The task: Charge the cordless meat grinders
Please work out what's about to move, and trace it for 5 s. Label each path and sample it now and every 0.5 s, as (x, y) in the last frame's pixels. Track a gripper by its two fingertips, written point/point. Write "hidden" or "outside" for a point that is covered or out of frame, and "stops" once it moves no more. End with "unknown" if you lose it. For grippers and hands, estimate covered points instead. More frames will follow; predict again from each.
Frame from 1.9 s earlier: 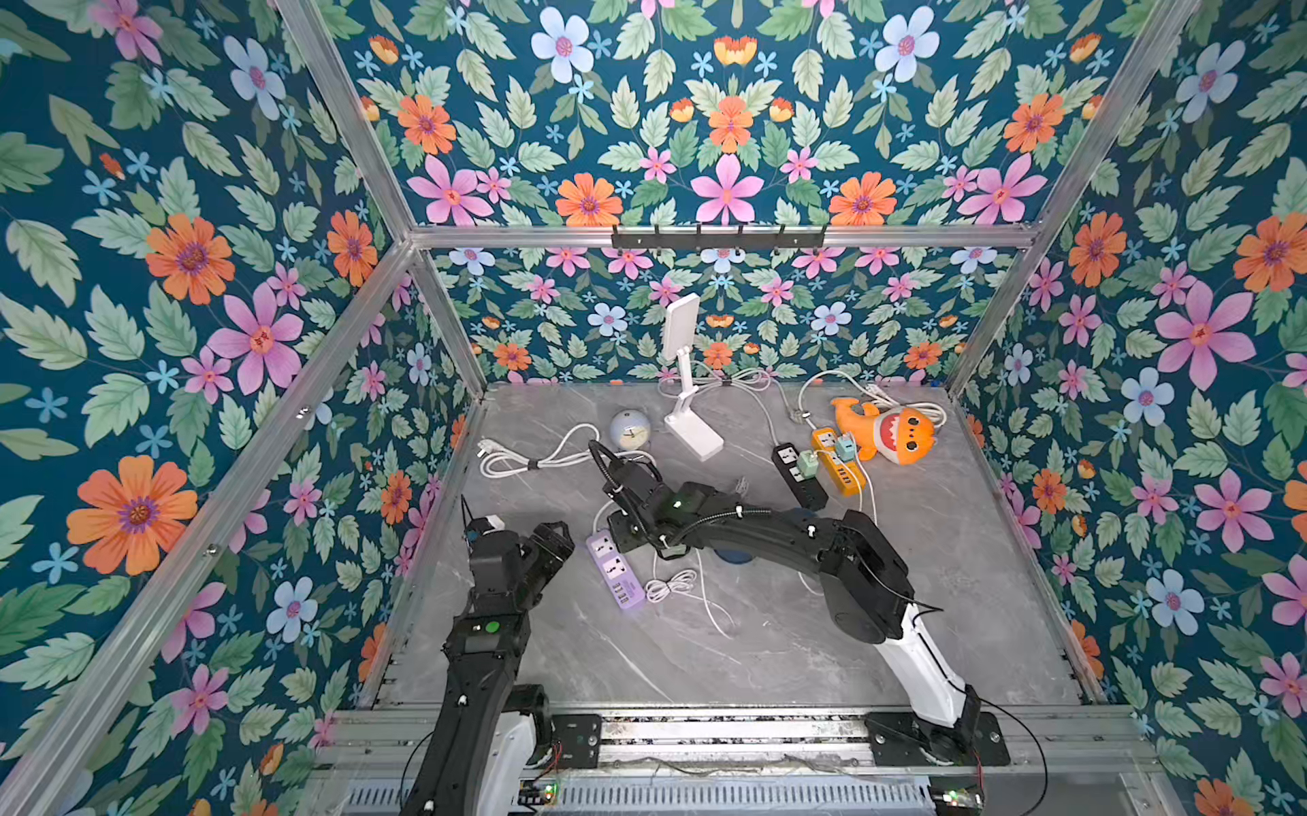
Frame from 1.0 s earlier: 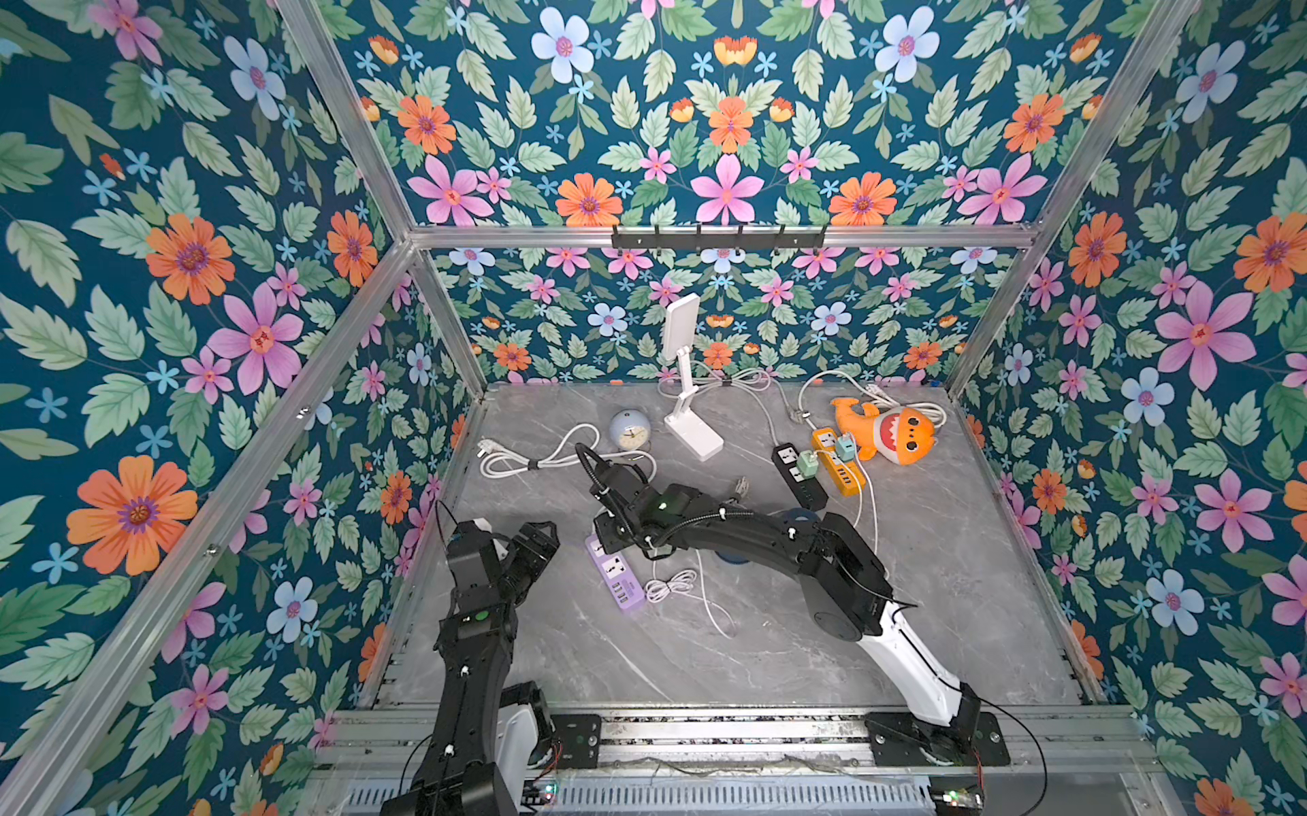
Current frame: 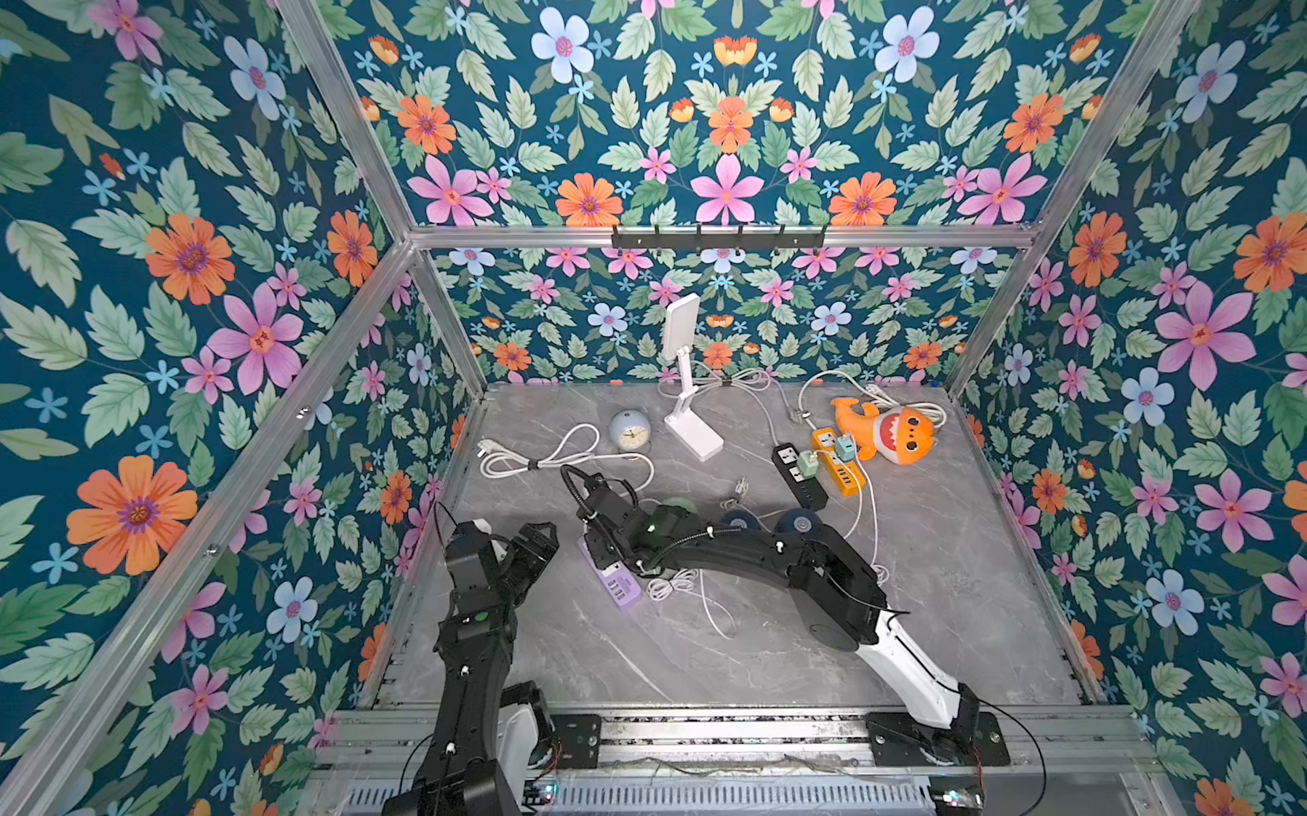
purple power strip: (611, 569) (605, 565) (608, 568) (600, 561) (601, 562) (610, 568) (614, 571) (619, 571) (620, 573) (645, 586) (650, 590)
white charging cable: (682, 585) (684, 585) (684, 585) (684, 583) (684, 583) (684, 583) (684, 583) (692, 581) (692, 581) (709, 585) (711, 583)
robot's left gripper: (530, 559)/(552, 525) (528, 557)/(550, 523) (528, 557)/(550, 523) (528, 555)/(550, 522) (536, 549)/(546, 533) (556, 545)/(564, 534) (580, 535)/(586, 529) (590, 536)/(595, 532) (597, 532)/(601, 529) (620, 548)/(624, 546) (620, 550)/(623, 549)
robot's right gripper: (601, 543)/(611, 538) (597, 543)/(608, 538) (621, 559)/(631, 554) (600, 546)/(611, 541) (608, 550)/(618, 545) (608, 552)/(619, 546) (610, 553)/(621, 547) (617, 554)/(627, 548) (618, 562)/(628, 555) (644, 572)/(654, 565) (642, 570)/(652, 564)

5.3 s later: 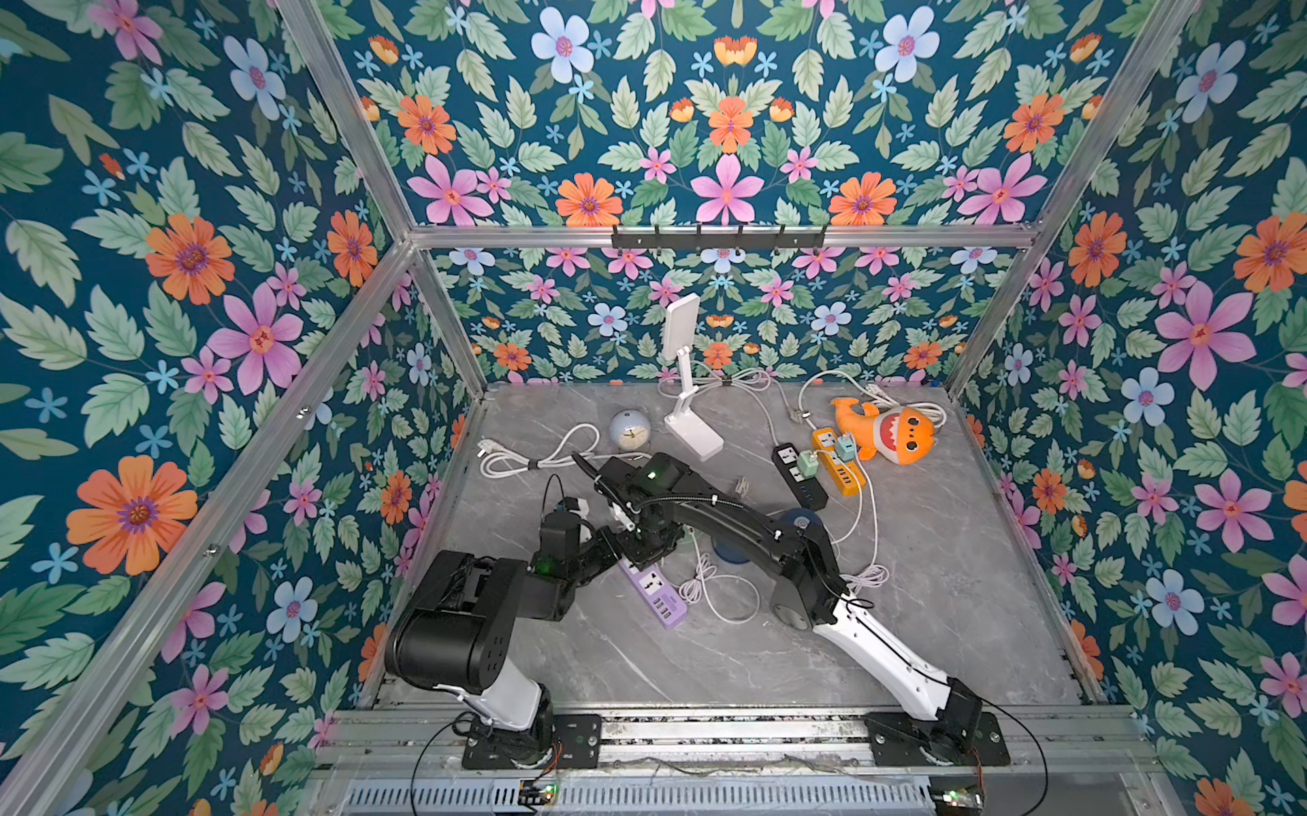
purple power strip: (651, 590) (664, 590) (674, 590) (682, 593) (687, 600) stops
robot's left gripper: (627, 548)/(628, 547) (634, 546)/(636, 545) (644, 549)/(646, 548) (649, 552)/(650, 551) (653, 558)/(654, 557) (654, 557)/(655, 556) (654, 557)/(655, 557) (650, 560)/(652, 558) (623, 568)/(646, 555) (596, 543)/(635, 525) (535, 434)/(598, 429)
robot's right gripper: (645, 571)/(655, 565) (655, 577)/(665, 570) (667, 573)/(677, 566) (664, 569)/(678, 559) (661, 566)/(682, 551) (661, 569)/(681, 555) (672, 573)/(686, 563) (676, 578)/(685, 571) (671, 571)/(689, 559) (673, 547)/(697, 532) (841, 449)/(874, 452)

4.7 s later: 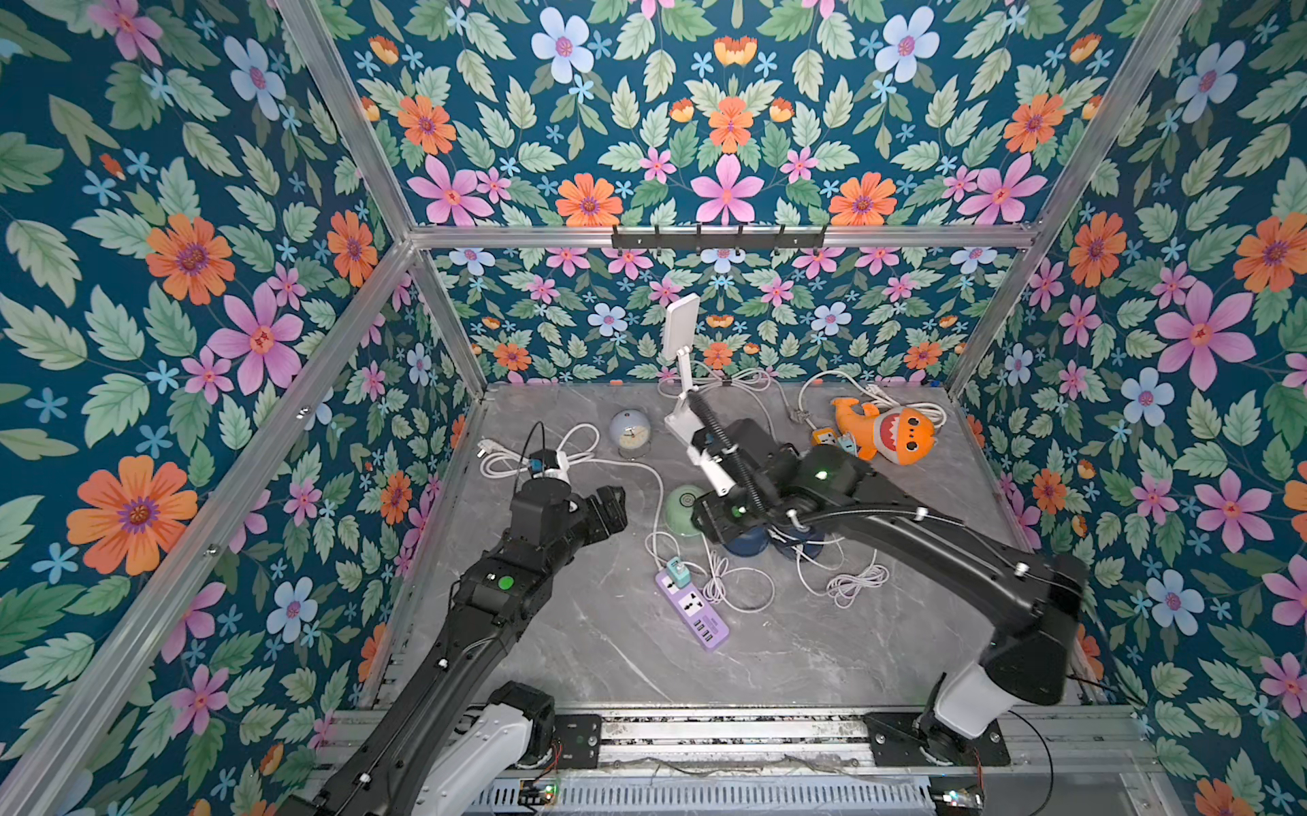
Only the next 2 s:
robot's left gripper: (579, 506)/(624, 491) (514, 442)/(575, 436) (497, 541)/(548, 526) (515, 510)/(567, 504) (515, 492)/(565, 487)
robot's right gripper: (697, 520)/(722, 507) (916, 427)/(954, 442) (909, 522)/(952, 537) (887, 516)/(930, 527) (881, 498)/(929, 508)

